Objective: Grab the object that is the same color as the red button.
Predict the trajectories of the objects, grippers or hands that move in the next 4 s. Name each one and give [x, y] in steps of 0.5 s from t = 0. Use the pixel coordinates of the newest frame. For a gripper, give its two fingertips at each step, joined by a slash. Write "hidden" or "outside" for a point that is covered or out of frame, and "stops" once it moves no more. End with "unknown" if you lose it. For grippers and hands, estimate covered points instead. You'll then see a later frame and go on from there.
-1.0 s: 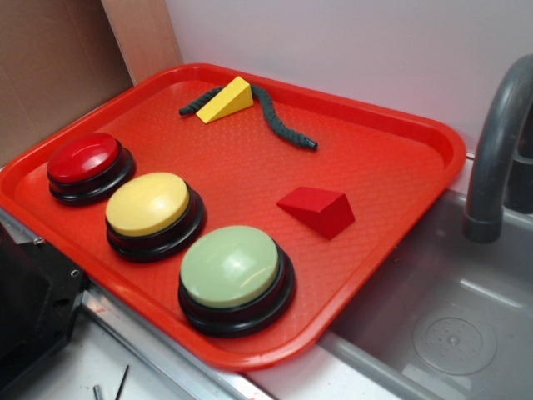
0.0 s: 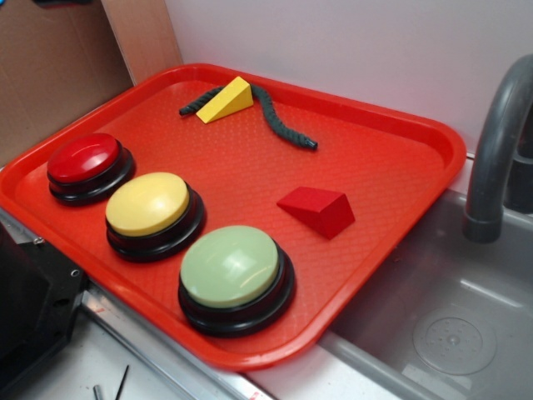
red wedge block: [320, 211] [320, 211] [320, 211] [320, 211] [324, 206] [325, 200] [316, 179] [305, 129] [266, 47]
robot's right gripper: [1, 8]/[73, 6] [117, 73]/[208, 48] [243, 159]/[312, 121] [304, 216]/[366, 177] [323, 244]/[379, 208] [330, 233]/[371, 205] [317, 223]/[355, 199] [290, 164]/[342, 152] [247, 66]/[305, 66]

